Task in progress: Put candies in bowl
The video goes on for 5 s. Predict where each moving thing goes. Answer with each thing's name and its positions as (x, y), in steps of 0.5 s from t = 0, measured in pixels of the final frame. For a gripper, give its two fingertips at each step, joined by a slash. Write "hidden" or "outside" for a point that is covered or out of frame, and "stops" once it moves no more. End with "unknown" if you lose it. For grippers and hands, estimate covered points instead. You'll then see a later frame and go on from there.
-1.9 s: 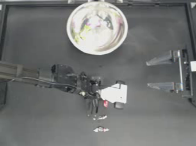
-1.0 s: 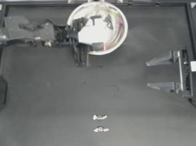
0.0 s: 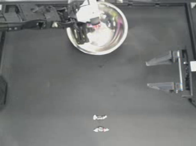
red wrapped candy: (95, 27) (93, 38) stops
robot's left gripper: (92, 17)/(96, 33) (91, 15)/(97, 36) (81, 43)/(84, 66) (74, 56)/(75, 79) (70, 58)/(71, 81) (66, 59)/(67, 82) (65, 60)/(66, 83) (65, 60)/(66, 83) (65, 61)/(65, 83) stops
robot's right gripper: (147, 87)/(146, 62) (147, 87)/(146, 62) (138, 90)/(137, 66) (120, 105)/(120, 81) (106, 118)/(106, 94) (98, 125)/(99, 102) (95, 126)/(96, 104) (96, 128)/(96, 106) (96, 126)/(97, 111) (93, 119)/(94, 110) (92, 81)/(94, 72)

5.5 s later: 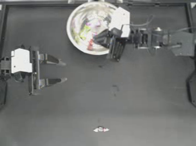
robot's left gripper: (64, 60)/(65, 83) (63, 60)/(65, 83) (63, 60)/(65, 83) (63, 62)/(64, 85) (75, 79)/(72, 103) (96, 100)/(93, 123) (102, 109)/(100, 132) (105, 117)/(103, 140) (106, 120)/(103, 142) (105, 125)/(104, 137) (103, 119)/(102, 130)
robot's right gripper: (94, 38)/(97, 29) (95, 26)/(99, 18) (92, 33)/(99, 15) (105, 56)/(109, 34) (129, 81)/(129, 57) (145, 87)/(144, 62) (151, 90)/(149, 65) (154, 90)/(151, 65) stops

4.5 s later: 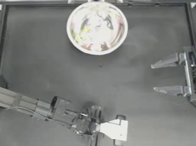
brown, white and red wrapped candy: hidden hidden hidden hidden (88, 22) (94, 25) (96, 30) (96, 32) stops
robot's left gripper: (106, 125)/(104, 137) (103, 118)/(102, 129) (100, 90)/(99, 101) (93, 48)/(94, 58) (88, 20)/(92, 29) (95, 18)/(98, 27) (92, 12)/(99, 31) (91, 11)/(98, 31) (78, 25)/(85, 49) (61, 42)/(64, 68) (51, 50)/(52, 77)
robot's right gripper: (154, 91)/(151, 65) (154, 91)/(151, 65) (154, 91)/(151, 66) (154, 90)/(151, 65) (152, 88)/(150, 62) (151, 88)/(148, 63) (151, 87)/(148, 62) (150, 85)/(149, 60) (150, 82)/(149, 58) (150, 80)/(150, 55) (152, 76)/(152, 51)

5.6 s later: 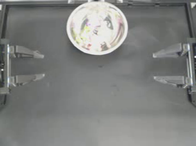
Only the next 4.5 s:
robot's left gripper: (40, 54)/(40, 81) (31, 58)/(30, 84) (27, 60)/(26, 85) (21, 59)/(20, 85) (16, 59)/(14, 85) (11, 58)/(9, 84) (7, 58)/(5, 84) (3, 57)/(1, 83) (1, 56)/outside (1, 56)/(0, 81)
robot's right gripper: (153, 76)/(153, 51) (153, 76)/(153, 51) (159, 76)/(159, 50) (160, 77)/(159, 51) (166, 77)/(165, 50) (167, 77)/(166, 50) (167, 77)/(166, 50) (171, 77)/(170, 50) (177, 78)/(175, 51) (182, 77)/(180, 50)

